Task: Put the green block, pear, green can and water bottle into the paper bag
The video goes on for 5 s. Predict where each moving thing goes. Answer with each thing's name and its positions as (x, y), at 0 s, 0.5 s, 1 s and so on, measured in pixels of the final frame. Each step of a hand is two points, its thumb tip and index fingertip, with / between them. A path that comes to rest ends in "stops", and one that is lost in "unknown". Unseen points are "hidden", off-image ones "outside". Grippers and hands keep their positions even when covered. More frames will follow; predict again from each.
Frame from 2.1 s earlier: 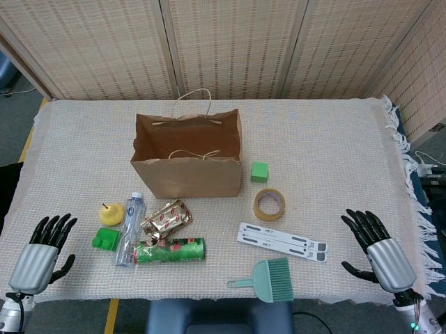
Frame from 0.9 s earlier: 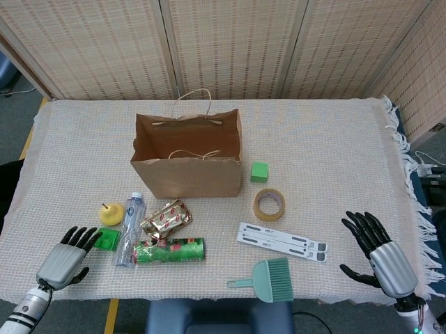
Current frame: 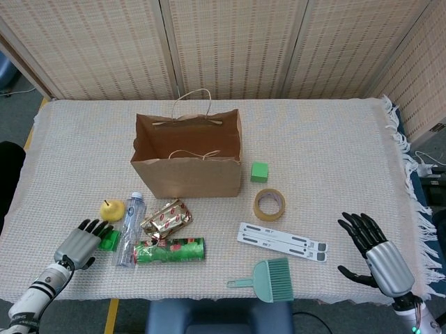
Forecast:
green toy block: (107, 240) (106, 241) (91, 216) (82, 153) (142, 125) (186, 129) (200, 127) hidden hidden hidden hidden
left robot hand: (94, 258)/(113, 227) (95, 253)/(110, 229) (81, 229)/(90, 204) (86, 172)/(72, 143) (144, 146)/(132, 113) (180, 151)/(178, 116) (182, 153)/(184, 115) (165, 150)/(167, 116) (93, 198)/(98, 193) (125, 231)/(134, 196) (133, 216)/(148, 186)

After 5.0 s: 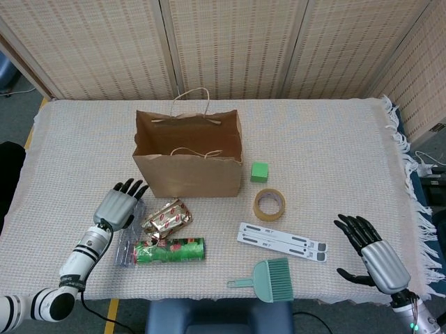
yellow pear: hidden (114, 210) (113, 210) (113, 210) (111, 212) (86, 170) (90, 128) (144, 133) (174, 145) hidden (224, 164)
left robot hand: (133, 216)/(148, 186) (120, 214)/(133, 183) (111, 221)/(123, 189) (111, 223)/(123, 193) (109, 223)/(118, 199) (90, 182)/(88, 155) (101, 142)/(87, 110) (151, 148)/(145, 115) (173, 158)/(172, 124) (162, 156)/(160, 115) (94, 171)/(97, 156)

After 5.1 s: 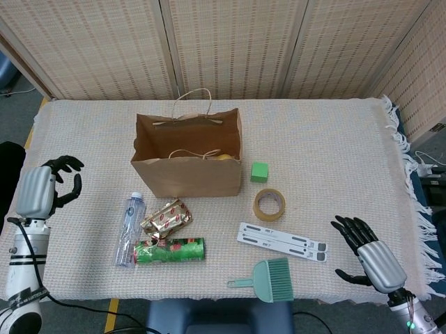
green can: (169, 250) (169, 250) (169, 250) (169, 250) (169, 250) (167, 250) (161, 254) (161, 254) (162, 249) (161, 204) (132, 186)
clear water bottle: (130, 231) (130, 231) (130, 231) (130, 231) (130, 231) (125, 230) (120, 230) (117, 229) stops
gold foil snack packet: (167, 220) (167, 220) (167, 220) (167, 220) (167, 220) (163, 220) (158, 227) (156, 230) (156, 232) hidden hidden
left robot hand: (78, 175)/(83, 166) (92, 224)/(101, 202) (120, 265)/(136, 232) (148, 281)/(170, 250) (164, 272)/(186, 242) (161, 265)/(182, 241) (153, 268)/(173, 244) (153, 268)/(171, 242) (154, 263)/(171, 236) (154, 222)/(163, 187) (125, 204)/(134, 169)

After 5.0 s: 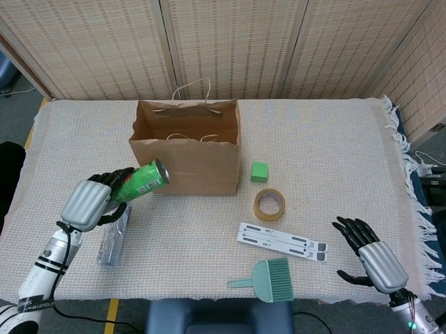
green can: (132, 186) (106, 173) (116, 146) (164, 134) (209, 138) (233, 155) (224, 145) (235, 129) (220, 119) (201, 118) (194, 124)
left robot hand: (125, 204)/(134, 169) (101, 191)/(104, 155) (113, 167)/(111, 127) (159, 156)/(161, 113) (200, 159)/(209, 118) (220, 173)/(239, 138) (213, 163)/(231, 128) (223, 148)/(238, 109) (209, 138)/(220, 101) (190, 133)/(198, 96) (172, 130)/(177, 93)

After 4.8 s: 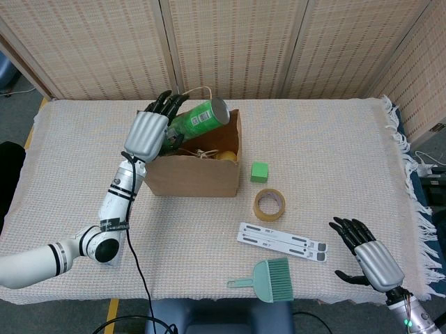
clear water bottle: (115, 229) (115, 229) (115, 229) (115, 229) (115, 229) (115, 229) (114, 229) (110, 230) (94, 228) (78, 186) (94, 148)
left robot hand: (182, 135)/(188, 96) (156, 122)/(160, 88) (89, 167)/(89, 136) (93, 207)/(101, 174) (107, 227)/(127, 212) (111, 236)/(137, 230) (109, 240)/(134, 235) (103, 243)/(129, 240) (87, 241)/(111, 237) (76, 205)/(97, 187) (95, 167)/(106, 132)

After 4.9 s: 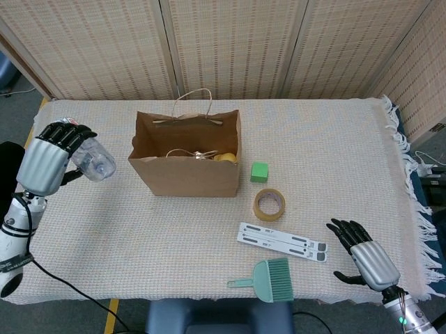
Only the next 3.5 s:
clear water bottle: (85, 150) (130, 141) (180, 149) (201, 159) (195, 152) (203, 154) (203, 160) (203, 160)
left robot hand: (82, 171)/(96, 134) (144, 150)/(145, 122) (185, 166)/(190, 135) (201, 175)/(206, 126) (198, 169)/(200, 122) (191, 170)/(189, 127) (190, 158)/(185, 112) (121, 177)/(116, 132)

